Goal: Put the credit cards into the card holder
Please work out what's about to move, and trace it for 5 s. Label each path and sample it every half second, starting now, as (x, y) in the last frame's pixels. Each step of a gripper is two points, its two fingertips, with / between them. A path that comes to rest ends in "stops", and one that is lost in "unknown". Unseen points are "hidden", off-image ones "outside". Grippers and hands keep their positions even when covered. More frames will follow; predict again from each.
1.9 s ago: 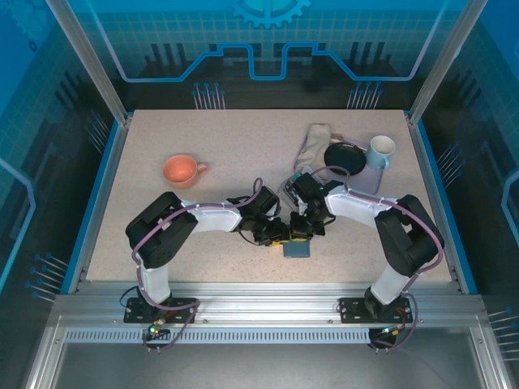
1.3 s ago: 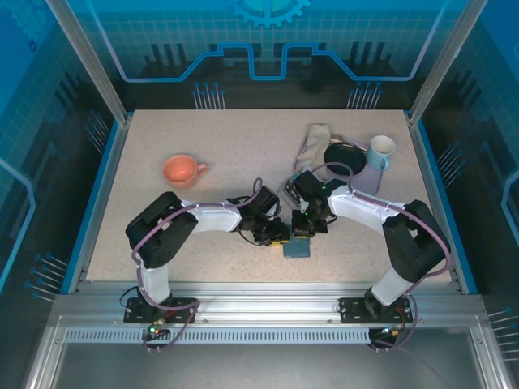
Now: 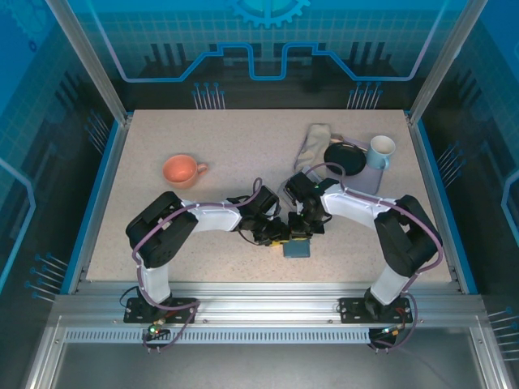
robot's right gripper: (296, 238)/(296, 238) (296, 240)/(296, 240) (297, 236)/(297, 236) (296, 239)/(296, 239) (296, 239)/(296, 239) (297, 235)/(297, 235) (295, 235)/(295, 235) (296, 237)/(296, 237) (296, 239)/(296, 239) (292, 236)/(299, 237) (299, 228)/(307, 229)

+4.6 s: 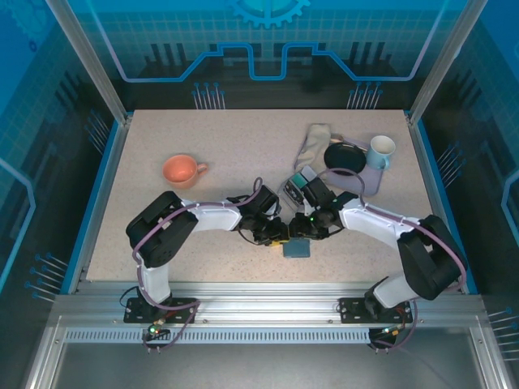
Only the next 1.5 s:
robot's left gripper: (282, 242)/(287, 241) (277, 239)/(288, 237) (184, 191)/(206, 181) (156, 196)/(181, 190)
robot's right gripper: (292, 234)/(301, 235) (308, 222)/(322, 223) (343, 202)/(368, 200) (338, 185)/(364, 182)

